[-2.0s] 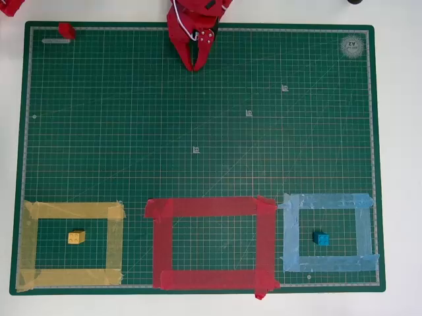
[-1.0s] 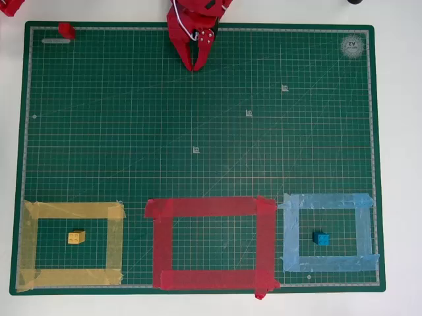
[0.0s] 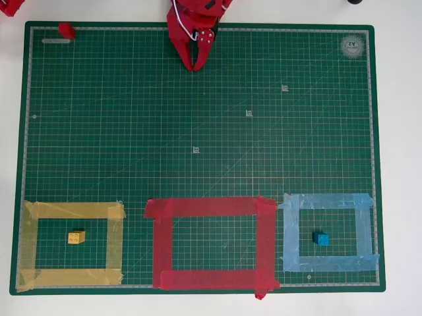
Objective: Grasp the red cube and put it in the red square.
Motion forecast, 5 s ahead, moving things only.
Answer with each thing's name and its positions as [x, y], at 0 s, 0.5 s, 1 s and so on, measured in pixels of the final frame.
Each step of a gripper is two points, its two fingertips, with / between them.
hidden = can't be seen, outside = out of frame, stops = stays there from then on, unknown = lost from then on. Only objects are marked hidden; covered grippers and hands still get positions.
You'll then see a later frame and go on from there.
gripper: [193, 72]/[193, 72] [193, 72]/[193, 72] [193, 72]/[193, 72] [193, 72]/[193, 72] [193, 72]/[193, 72] [177, 67]/[177, 68] [43, 26]/[43, 27] outside outside outside outside

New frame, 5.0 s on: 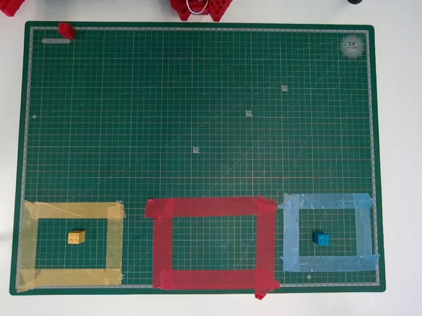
gripper: outside [58, 8]/[58, 15] [59, 17]/[59, 28] [56, 22]/[57, 34] [61, 27]/[62, 38] [61, 27]/[62, 39] [69, 27]/[70, 38] [67, 24]/[68, 36] [68, 27]/[69, 39] [70, 28]/[71, 37] [62, 28]/[62, 33]

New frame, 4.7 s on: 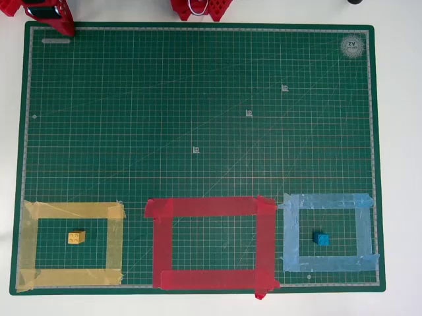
gripper: [70, 28]/[70, 33] [45, 39]/[46, 45] [42, 128]/[46, 133] [161, 213]/[167, 215] [233, 193]/[240, 194] [223, 205]/[229, 207] [212, 202]/[216, 205] [210, 202]/[213, 206] [206, 201]/[210, 207] [202, 202]/[206, 209] [202, 202]/[208, 212]

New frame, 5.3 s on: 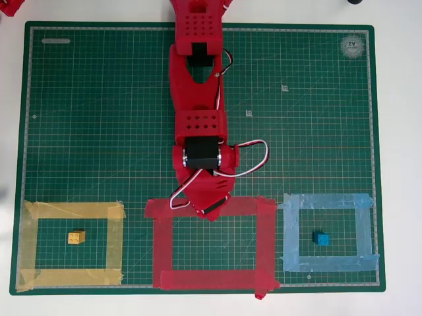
red cube: hidden hidden hidden [202, 218] [202, 218] [202, 218] [202, 218] [202, 218] [202, 222] [202, 225] [202, 228]
gripper: [202, 203]/[209, 214] [202, 214]/[209, 224] [202, 220]/[209, 232] [229, 229]/[240, 243] [219, 195]/[220, 196] [193, 204]/[194, 204] [195, 209]/[195, 209] [206, 211]/[206, 211] [209, 217]/[209, 217] [205, 221]/[206, 221] [199, 221]/[199, 221]

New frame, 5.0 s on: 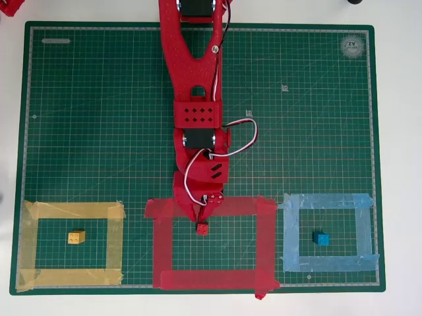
gripper: [199, 221]/[199, 221] [195, 189]/[196, 189] [196, 121]/[196, 121] [196, 109]/[196, 109] [194, 86]/[195, 86] [195, 72]/[196, 72] stops

